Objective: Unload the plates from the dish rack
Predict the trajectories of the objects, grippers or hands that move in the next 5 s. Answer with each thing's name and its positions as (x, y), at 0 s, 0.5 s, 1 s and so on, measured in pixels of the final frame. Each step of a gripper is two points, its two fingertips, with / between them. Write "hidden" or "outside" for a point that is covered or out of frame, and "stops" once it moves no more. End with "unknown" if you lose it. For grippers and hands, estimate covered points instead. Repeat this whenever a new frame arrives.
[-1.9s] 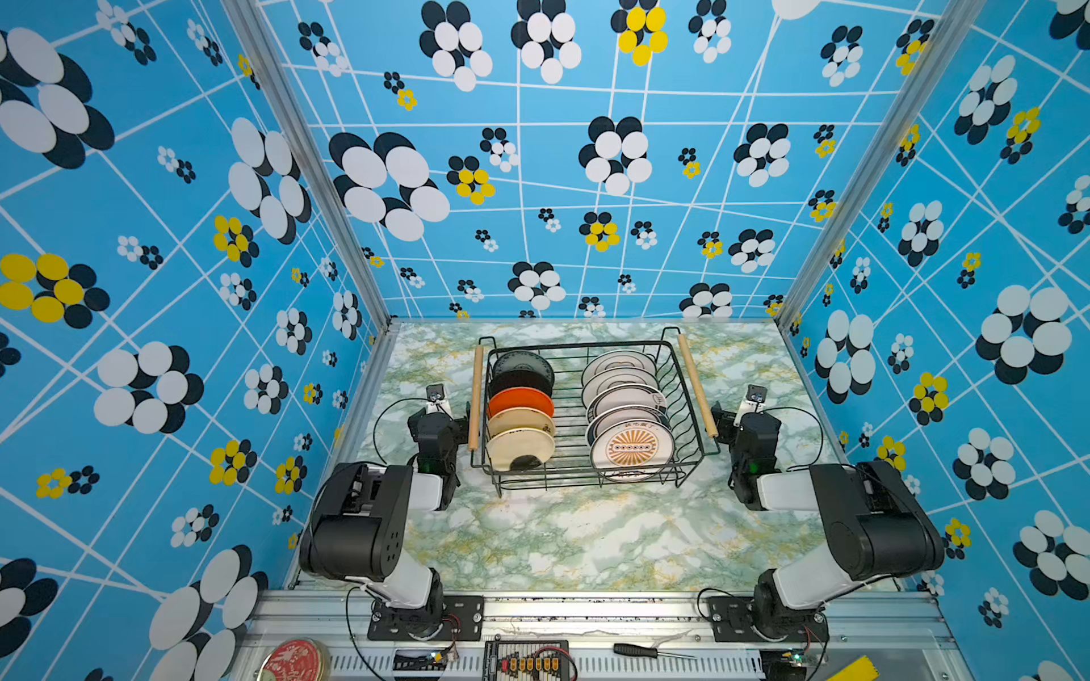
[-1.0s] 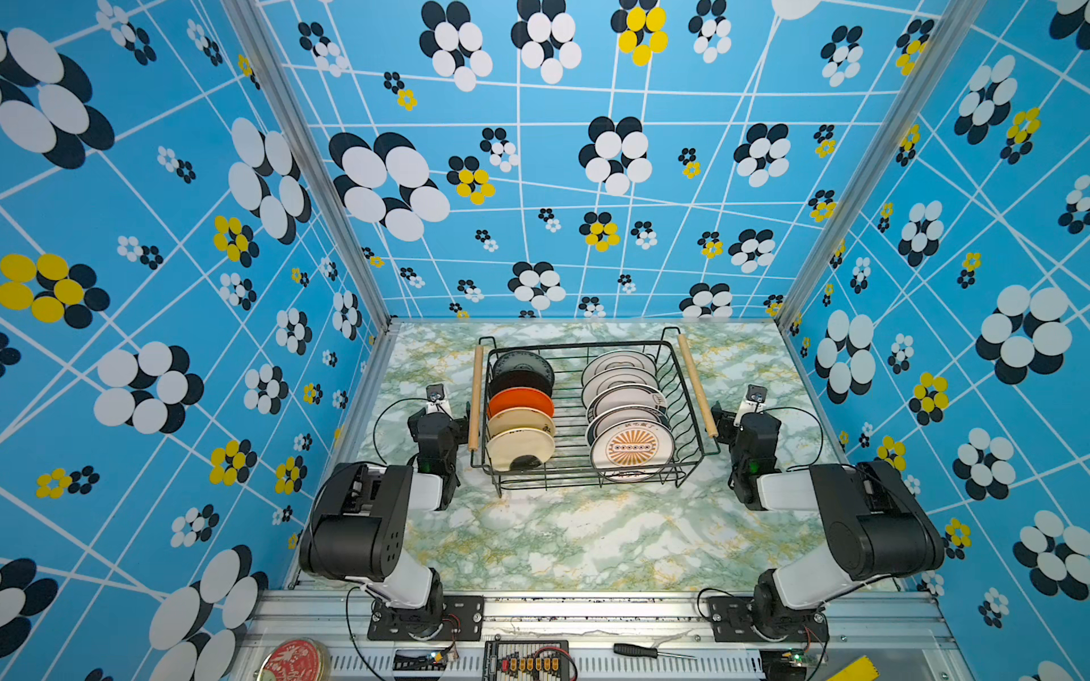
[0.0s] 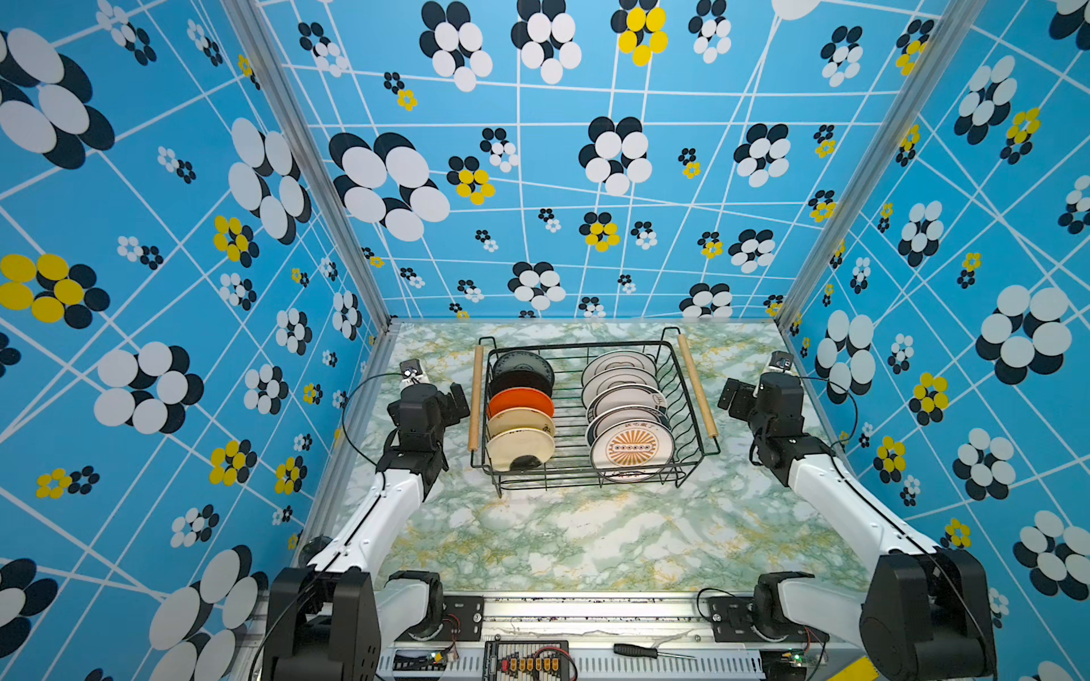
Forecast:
black wire dish rack with wooden handles: (589, 412) (589, 412) (589, 412) (589, 412) (598, 409) (614, 403) (649, 402) (657, 403) stops
white plate with orange sunburst pattern: (634, 449) (634, 449) (634, 449) (634, 449) (639, 447) (649, 441) (680, 443) (684, 448) stops
white plate with green and red rim: (630, 436) (630, 436) (630, 436) (630, 436) (637, 433) (650, 427) (683, 429) (689, 435) stops
white plate with dark green lettered rim: (627, 417) (627, 417) (627, 417) (627, 417) (634, 415) (651, 409) (688, 412) (695, 418) stops
robot's left gripper: (412, 395)/(454, 383) (422, 412)/(463, 395) (457, 409)/(497, 395) (468, 400)/(504, 388) (489, 385)/(524, 377) (519, 355)/(553, 351) (568, 332)/(603, 332) (580, 326)/(617, 326) (565, 313)/(602, 313) (511, 325)/(556, 321) (505, 426)/(546, 423)
robot's right gripper: (730, 382)/(775, 395) (725, 378)/(767, 395) (684, 378)/(720, 389) (679, 384)/(708, 390) (687, 381)/(704, 383) (715, 378)/(723, 379) (762, 397)/(770, 399) (768, 409)/(787, 417) (763, 388)/(803, 404) (752, 375)/(792, 386) (687, 396)/(722, 393)

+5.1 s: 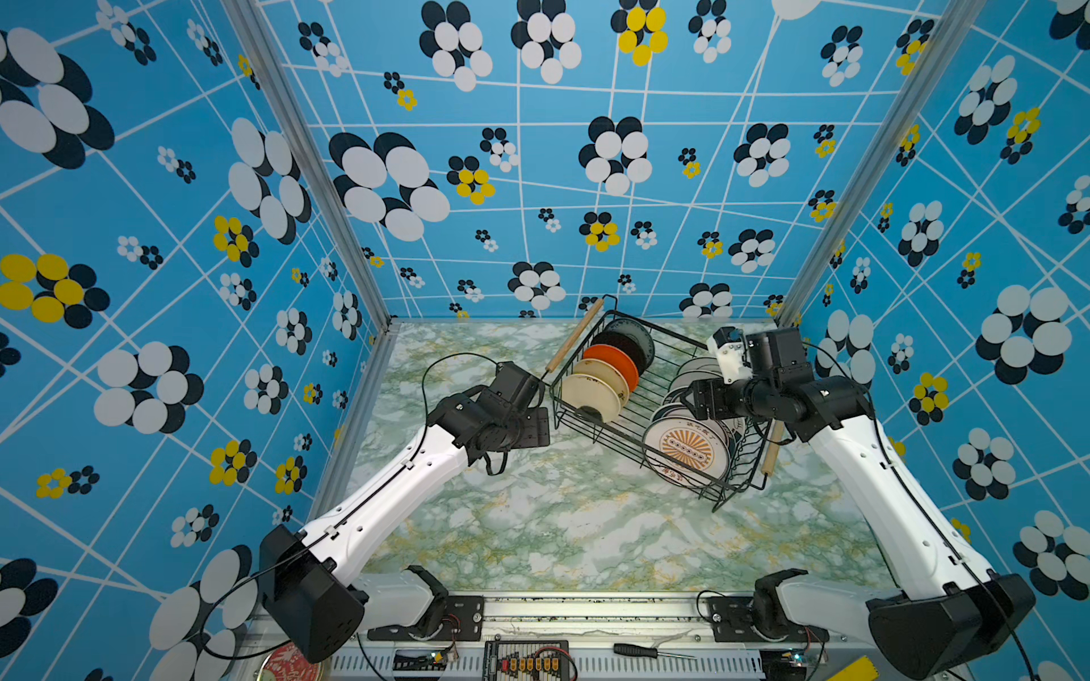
black wire dish rack with wooden handles: (661, 403) (663, 402) (680, 393) (694, 383) (697, 381) stops
white plate with orange sunburst pattern: (686, 451) (686, 451) (687, 442) (689, 433) (690, 431) (690, 431) (690, 431) (688, 430) (682, 426) (689, 419) (699, 388)
white plate with green and red rim: (691, 438) (691, 438) (697, 430) (702, 424) stops
white plate with dark green lettered rim: (698, 421) (699, 421) (708, 417) (717, 413) stops
robot's left gripper: (505, 429)/(546, 425) (521, 416)/(557, 412) (540, 383)/(574, 380) (563, 357)/(594, 355) (539, 371)/(576, 367) (510, 390)/(550, 383) (488, 400)/(530, 390) (471, 413)/(515, 405) (468, 414)/(513, 408) (474, 412)/(518, 407) (485, 412)/(528, 407)
robot's right gripper: (682, 399)/(716, 394) (676, 407)/(710, 401) (676, 410)/(710, 404) (679, 409)/(713, 404) (681, 409)/(715, 405) (682, 414)/(713, 408) (691, 413)/(709, 409) (694, 416)/(706, 412) (693, 416)/(696, 415) (699, 414)/(702, 413) (718, 384)/(721, 383)

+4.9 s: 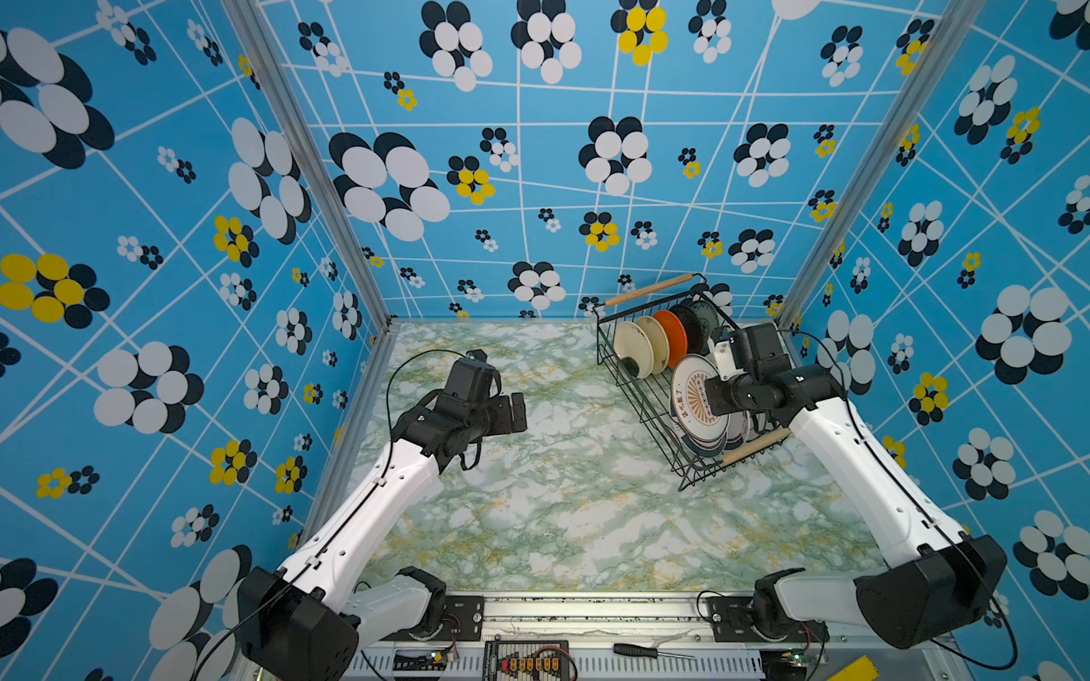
white plate with orange sunburst pattern: (700, 398) (695, 347) (654, 368) (613, 376) (589, 381) (572, 384) (565, 386) (561, 392) (540, 404) (527, 425) (521, 437)
robot's left gripper: (483, 411)/(525, 406) (491, 409)/(533, 405) (508, 403)/(546, 397) (522, 402)/(554, 395) (529, 395)/(554, 387) (538, 392)/(549, 386) (532, 392)/(536, 390) (531, 392)/(532, 392) (506, 403)/(507, 402) (497, 426)/(498, 425) (495, 435)/(496, 435)
robot's right gripper: (716, 392)/(719, 391) (715, 351)/(718, 351) (675, 374)/(677, 375) (634, 380)/(635, 381) (608, 384)/(609, 386) (593, 389)/(594, 390) (585, 389)/(587, 391) (573, 393)/(582, 403) (584, 375)/(606, 386) (635, 373)/(669, 375) (662, 380)/(700, 378)

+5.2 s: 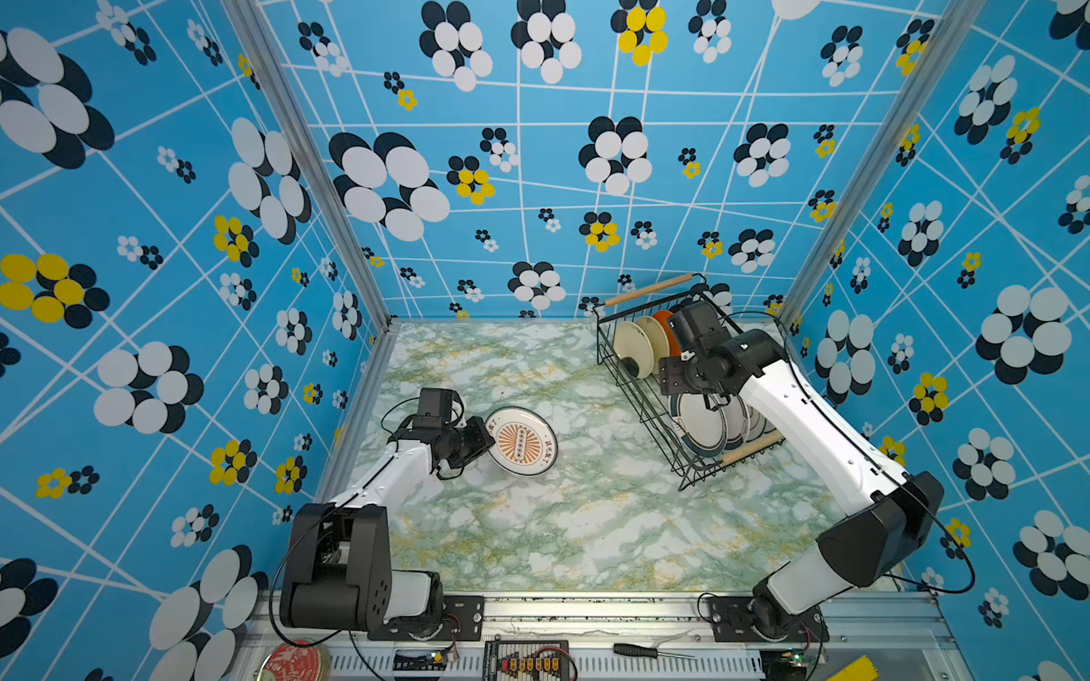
white plate with green and red rim: (700, 417) (700, 417) (700, 417) (700, 417) (700, 417) (700, 417) (700, 417) (697, 417) (696, 411) (701, 395) (684, 364)
robot's left gripper: (493, 438)/(493, 437) (489, 439)/(489, 438) (486, 439)/(487, 439) (482, 448)/(487, 444) (476, 451)/(490, 440) (463, 458)/(490, 437) (455, 439)/(486, 416) (465, 437)/(502, 419) (466, 433)/(506, 419) (473, 430)/(512, 417) (484, 424)/(522, 414)
robot's right gripper: (666, 380)/(704, 378) (664, 386)/(699, 382) (670, 389)/(706, 384) (680, 399)/(716, 395) (683, 401)/(720, 398) (690, 400)/(725, 397) (692, 399)/(719, 397) (695, 410)/(712, 409) (701, 410)/(706, 409) (713, 395)/(716, 394) (707, 359)/(710, 360)

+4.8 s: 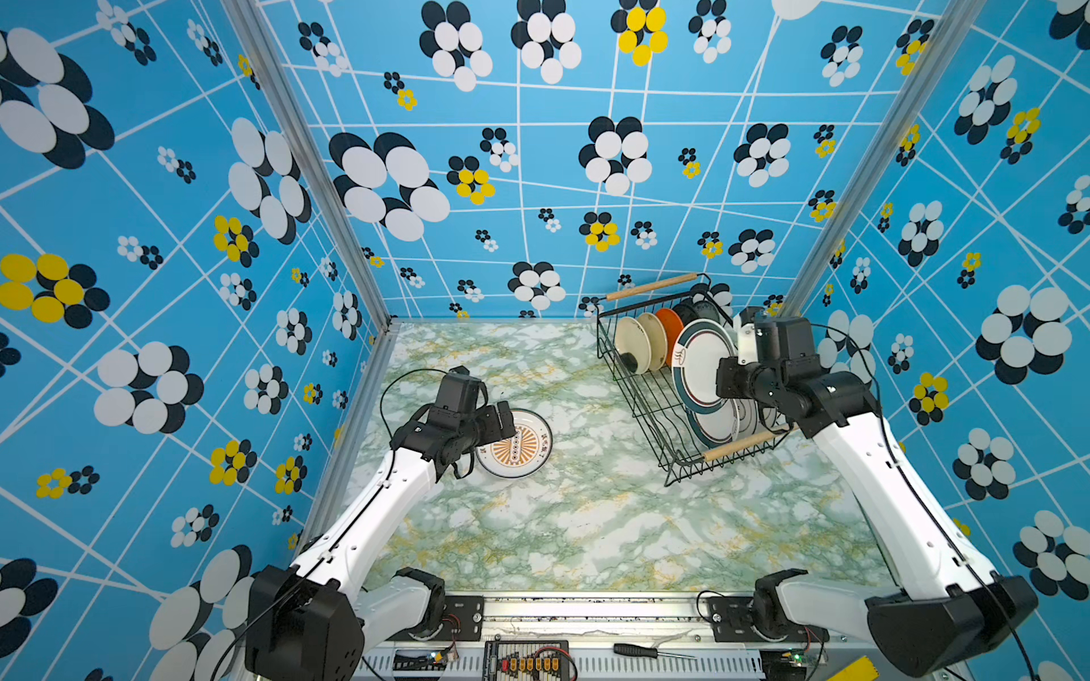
white plate with green and red rim: (703, 366) (655, 362) (617, 369) (586, 378) (579, 379) (567, 382) (530, 394) (504, 410) (500, 427) (502, 439) (505, 442)
robot's left gripper: (473, 426)/(513, 414) (505, 411)/(539, 401) (526, 401)/(554, 389) (540, 398)/(558, 388) (549, 394)/(555, 391) (548, 392)/(550, 391) (516, 399)/(517, 398) (483, 424)/(484, 423) (482, 441)/(483, 440) (483, 446)/(485, 444) (482, 452)/(488, 446)
robot's right gripper: (719, 370)/(723, 370) (668, 369)/(670, 370) (624, 382)/(625, 384) (601, 387)/(603, 388) (591, 387)/(592, 388) (584, 387)/(591, 395) (587, 372)/(605, 382) (646, 379)/(681, 380) (673, 386)/(711, 385) stops

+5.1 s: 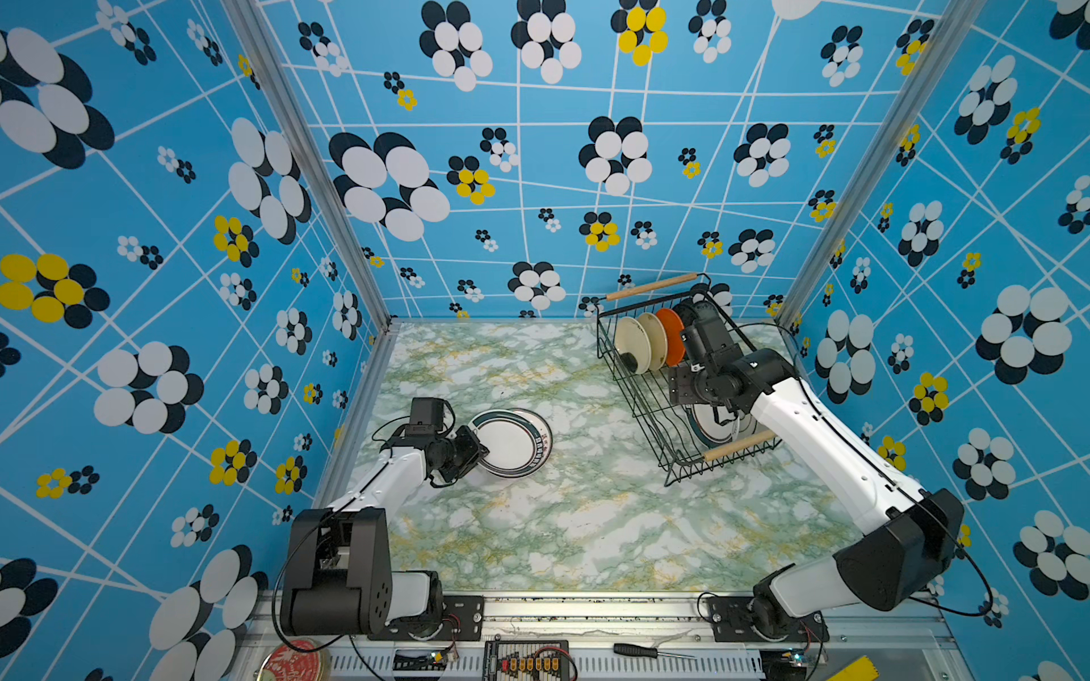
white plate with dark green lettered rim: (712, 409) (712, 409) (712, 409) (712, 409) (712, 409) (711, 409) (708, 408) (707, 407) (709, 406) (707, 384) (700, 346)
robot's left gripper: (482, 453)/(488, 447) (484, 460)/(494, 449) (482, 461)/(499, 446) (472, 460)/(495, 443) (468, 445)/(501, 425) (476, 440)/(508, 421) (484, 433)/(517, 416) (485, 434)/(521, 419) (482, 433)/(520, 418) (482, 428)/(520, 415) (498, 413)/(535, 402)
robot's right gripper: (676, 387)/(714, 385) (675, 388)/(714, 387) (675, 390)/(713, 389) (683, 393)/(721, 392) (701, 395)/(739, 393) (705, 400)/(731, 398) (709, 401)/(725, 399) (715, 402)/(721, 401) (714, 402)/(718, 401) (723, 389)/(726, 389) (727, 346)/(730, 347)

